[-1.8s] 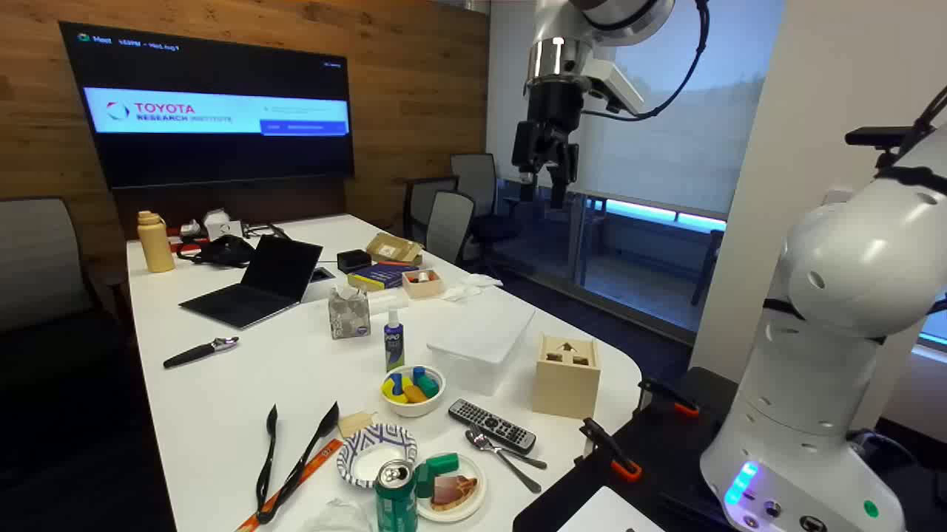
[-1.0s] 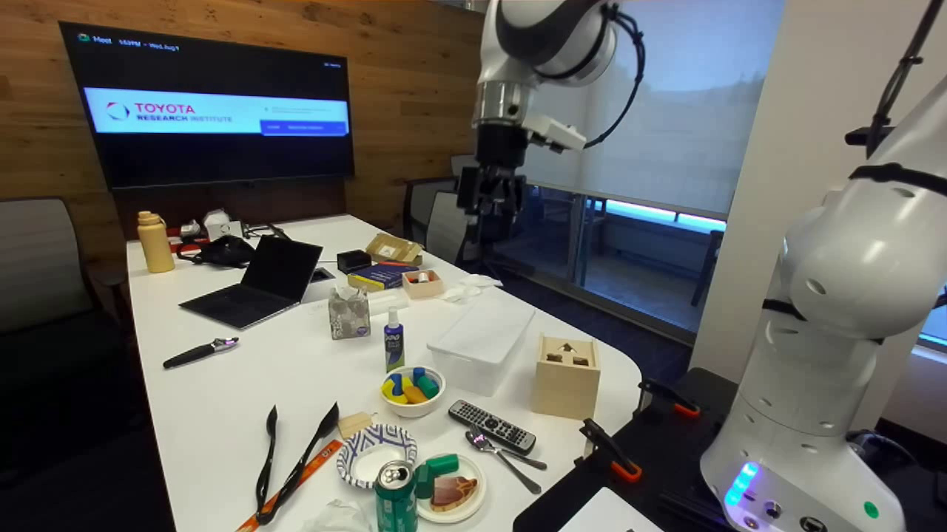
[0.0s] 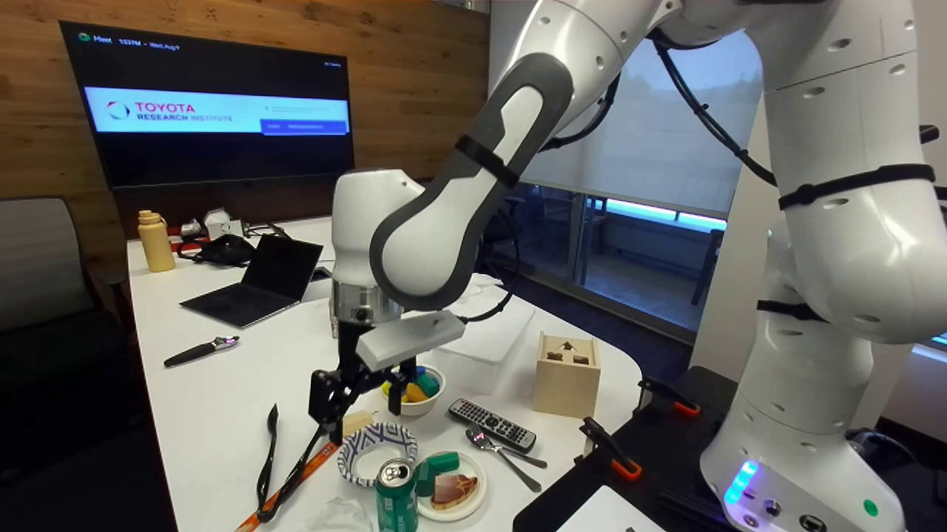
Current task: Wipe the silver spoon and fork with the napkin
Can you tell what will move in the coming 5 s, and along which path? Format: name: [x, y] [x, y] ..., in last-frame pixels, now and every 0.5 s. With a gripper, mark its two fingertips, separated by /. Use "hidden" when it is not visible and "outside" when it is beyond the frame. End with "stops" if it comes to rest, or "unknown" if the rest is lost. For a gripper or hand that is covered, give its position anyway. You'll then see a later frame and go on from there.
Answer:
white paper napkin: [339, 520] [339, 520] [339, 520] [339, 520] [339, 520] [339, 521] [324, 524] [307, 490] [347, 437] [410, 417] [462, 422]
gripper: [391, 412]/[338, 439] [358, 460]/[304, 492] [347, 500]/outside [351, 498]/outside [352, 499]/outside [344, 519]/outside outside [287, 496]/[286, 497] [332, 420]/[331, 421] [410, 407]/[410, 407] [458, 416]/[457, 416]

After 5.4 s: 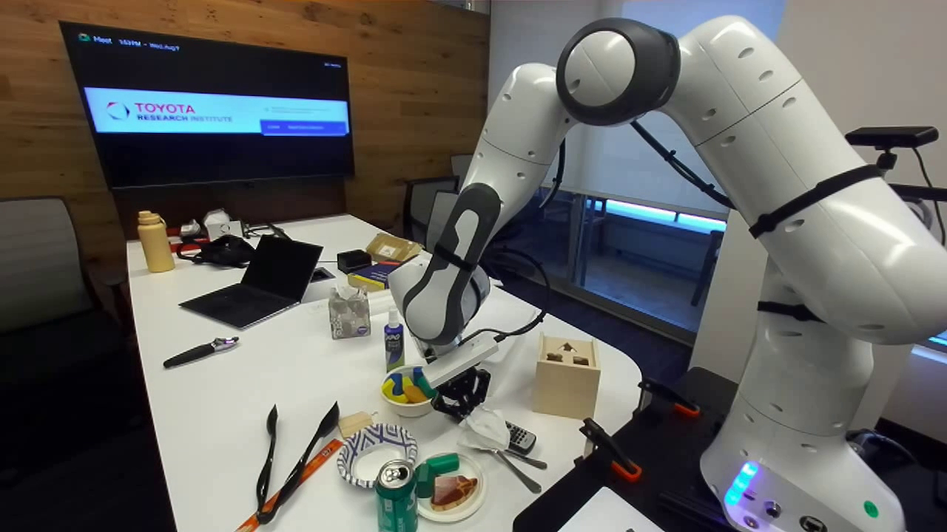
gripper: [477, 424]/[476, 425] [480, 438]/[479, 438] [472, 435]/[472, 435] [468, 425]/[467, 426] [473, 435]/[473, 436] [468, 437]/[467, 437] [466, 430]/[465, 430] [473, 438]/[473, 438] [464, 446]/[463, 447] [459, 434]/[458, 435] [474, 437]/[474, 438]

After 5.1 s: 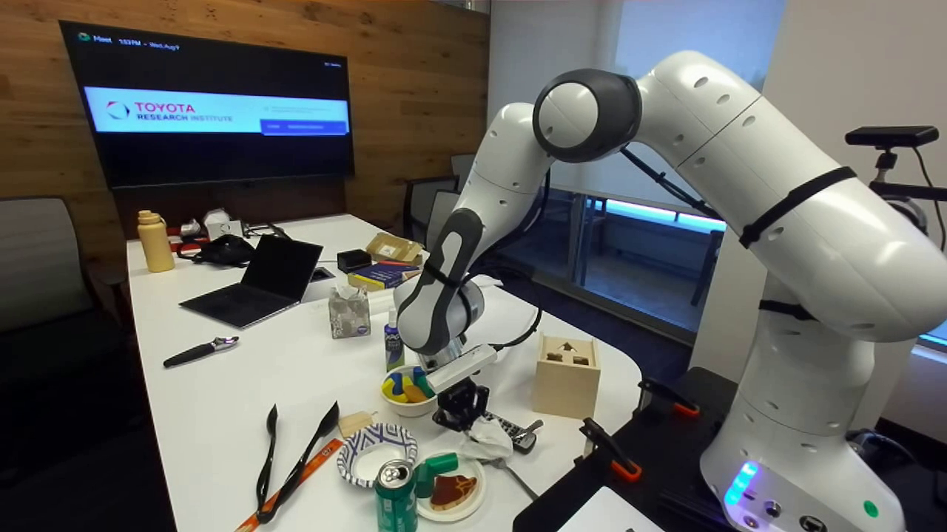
white paper napkin: [485, 440] [486, 448] [479, 439] [472, 417] [436, 402] [356, 443] [315, 483] [313, 498] stops
gripper: [478, 441]/[477, 442] [475, 452]/[475, 453] [467, 442]/[467, 443] [465, 417]/[464, 418] [427, 394]/[427, 394] [338, 428]/[337, 429] [306, 475]/[302, 478] [317, 460]/[288, 480] [320, 418]/[278, 446] [360, 361]/[319, 384] [424, 335]/[387, 355]

